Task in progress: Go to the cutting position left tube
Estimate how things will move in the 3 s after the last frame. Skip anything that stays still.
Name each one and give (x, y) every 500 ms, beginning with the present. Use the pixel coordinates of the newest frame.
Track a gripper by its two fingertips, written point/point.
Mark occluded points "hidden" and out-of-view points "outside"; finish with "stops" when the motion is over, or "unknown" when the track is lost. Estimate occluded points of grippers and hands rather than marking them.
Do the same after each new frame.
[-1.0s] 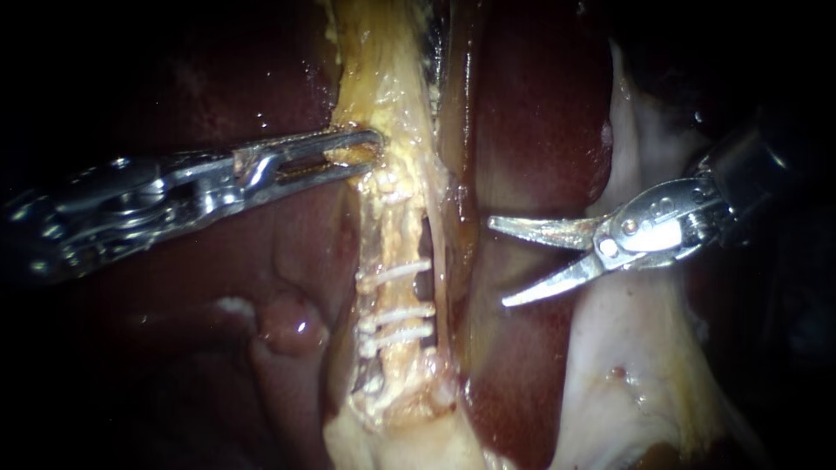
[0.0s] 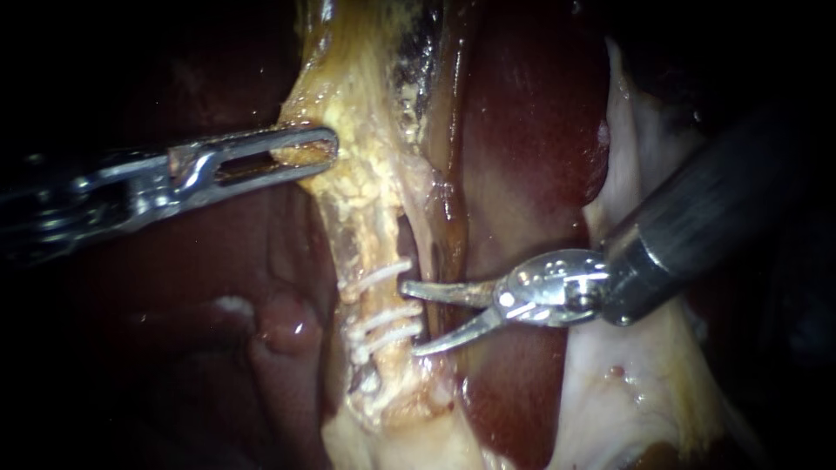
yellowish tissue tube with white clips: (372, 265) (359, 267) (354, 268) (349, 268) (343, 268) (338, 268) (333, 268)
left gripper: (333, 136)/(333, 159) (313, 150)/(312, 176) (305, 154)/(304, 180) (298, 149)/(297, 176) (300, 144)/(299, 171) (304, 139)/(303, 166) (308, 134)/(307, 161)
right gripper: (402, 287)/(414, 352) (391, 280)/(404, 341) (379, 282)/(378, 338) (369, 297)/(373, 352) (353, 303)/(353, 357) (336, 305)/(327, 358) (319, 308)/(302, 360)

